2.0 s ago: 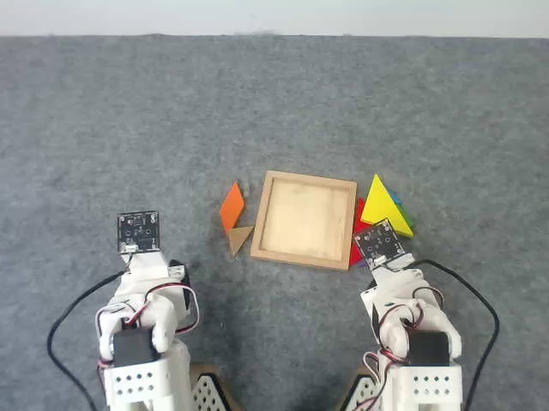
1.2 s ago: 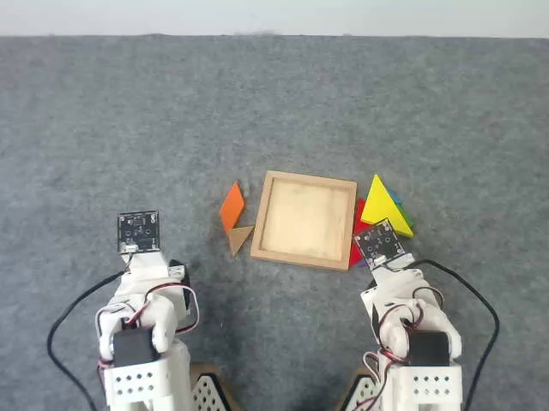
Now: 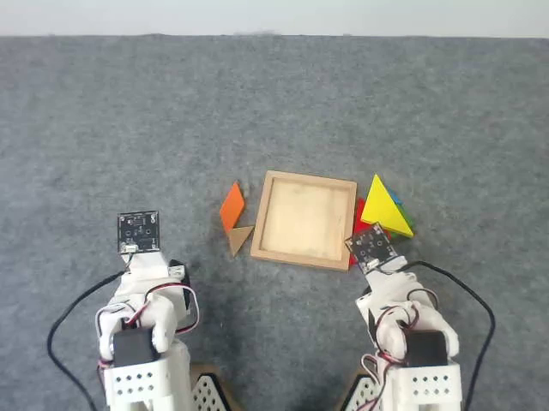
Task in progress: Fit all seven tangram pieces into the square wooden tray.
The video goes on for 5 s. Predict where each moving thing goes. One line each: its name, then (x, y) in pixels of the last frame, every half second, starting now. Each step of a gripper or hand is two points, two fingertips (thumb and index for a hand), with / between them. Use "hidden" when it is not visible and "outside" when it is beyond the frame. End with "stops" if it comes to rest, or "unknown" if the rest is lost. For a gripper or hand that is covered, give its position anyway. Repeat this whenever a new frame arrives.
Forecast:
large yellow triangle: (384, 210) (384, 210) (384, 210) hidden (384, 210) (386, 212) (389, 219) (391, 227) (393, 236) (397, 247) (396, 253)
purple triangle: (379, 255) (379, 255) (379, 255) (379, 255) (379, 255) (380, 257) (380, 261) (381, 265) (382, 272) (385, 281) (386, 284)
right gripper: (376, 279)/(383, 276) (401, 261)/(409, 259) (386, 193)/(395, 189) (369, 205)/(391, 193) (366, 202)/(394, 189) (367, 205)/(397, 192) (370, 212)/(398, 198) (371, 218)/(397, 203) (373, 227)/(398, 212) (376, 246)/(399, 228) (376, 251)/(399, 232)

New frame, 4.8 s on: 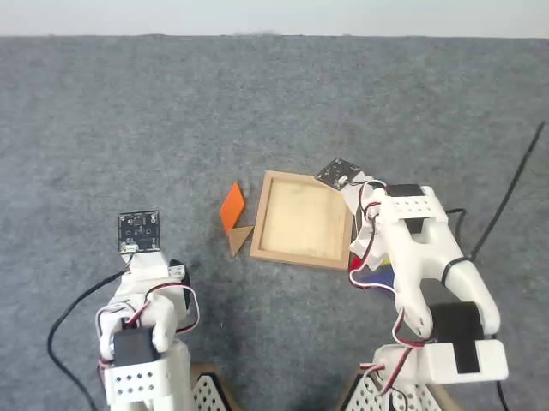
large yellow triangle: (397, 249) (394, 259) hidden hidden hidden hidden (403, 280) (434, 316) (472, 364) (496, 393) (497, 394)
purple triangle: (385, 282) (388, 288) (390, 294) (392, 300) (392, 301) stops
right gripper: (377, 253)/(400, 233) (374, 248)/(399, 230) (372, 257)/(397, 239) (371, 265)/(396, 247) (373, 272)/(398, 253) (373, 277)/(399, 258) (375, 275)/(400, 257) (371, 253)/(398, 238) (382, 251)/(409, 238) (392, 256)/(418, 243) (384, 264)/(411, 250)

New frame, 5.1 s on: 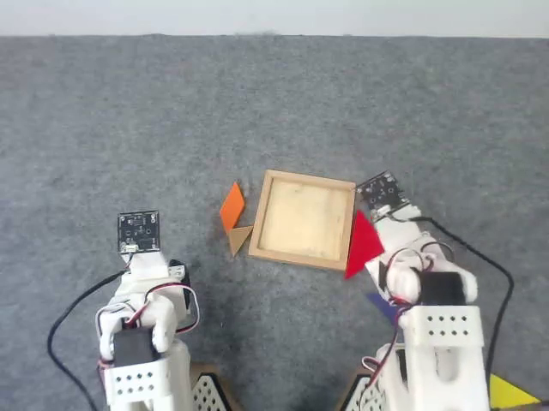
large yellow triangle: (497, 394) (497, 394) hidden hidden (489, 261) (412, 156) stops
right gripper: (380, 265)/(407, 251) (372, 271)/(397, 254) (377, 271)/(401, 253) (376, 272)/(401, 255) (375, 274)/(400, 256) (374, 275)/(399, 258) (384, 275)/(411, 260) (395, 259)/(422, 247) (369, 250)/(398, 238) (353, 247)/(384, 236) (352, 250)/(385, 242)
hand on the right: outside outside (479, 401)/(476, 370) (485, 357)/(474, 327) (491, 313)/(473, 283) outside outside outside outside outside outside

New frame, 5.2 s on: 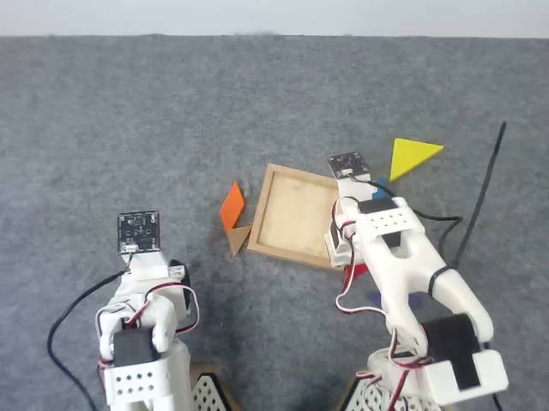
large red triangle: (361, 252) (376, 246) (376, 247) (376, 247) (375, 249) (376, 246) (376, 243) (376, 244) (377, 243) (379, 242) (382, 238)
right gripper: (352, 252)/(385, 244) (368, 249)/(397, 246) (365, 251)/(395, 243) (366, 250)/(395, 242) (365, 241)/(395, 234) (365, 246)/(395, 237) (365, 243)/(395, 230) (365, 243)/(396, 230) (367, 244)/(397, 230) (370, 244)/(398, 231) (373, 241)/(399, 228)

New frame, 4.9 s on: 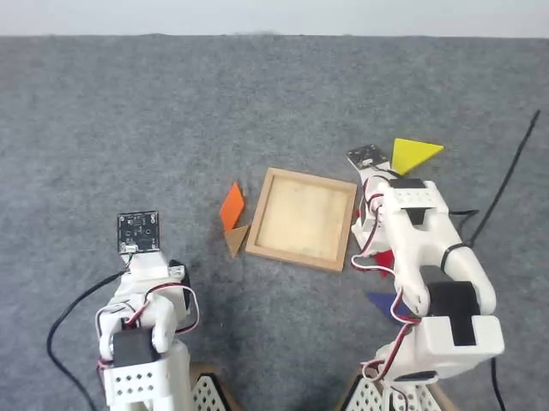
large red triangle: (381, 240) (381, 235) (375, 234) (373, 237) (374, 258) (375, 268) (376, 269) (376, 269) (374, 260) (359, 230) (301, 222)
green square: hidden (409, 212) hidden hidden hidden (396, 197) (396, 197) (396, 197) (396, 197) hidden (396, 197)
right gripper: (372, 242)/(399, 229) (372, 235)/(396, 223) (366, 229)/(390, 214) (363, 227)/(388, 212) (364, 243)/(388, 230) (365, 258)/(390, 247) (366, 265)/(391, 254) (366, 263)/(390, 253) (366, 254)/(387, 245) (351, 222)/(372, 214) (291, 216)/(313, 207)

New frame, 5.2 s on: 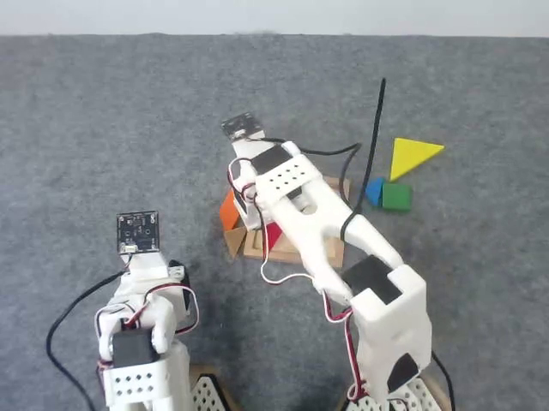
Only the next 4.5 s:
large red triangle: (278, 218) (277, 219) (277, 215) (278, 213) (274, 213) (268, 213) (268, 216) (278, 227) (286, 235) (287, 235)
square wooden tray: (298, 218) (298, 218) (297, 218) (297, 218) (296, 218) (295, 218) (295, 220) (303, 229) (313, 233) (315, 233)
right gripper: (267, 214)/(290, 205) (267, 215)/(290, 208) (265, 209)/(292, 204) (294, 189)/(321, 185) (305, 197)/(330, 191) (302, 218)/(324, 209) (313, 233)/(334, 223) (335, 259)/(354, 247) (372, 197)/(392, 196) (382, 154)/(409, 156)

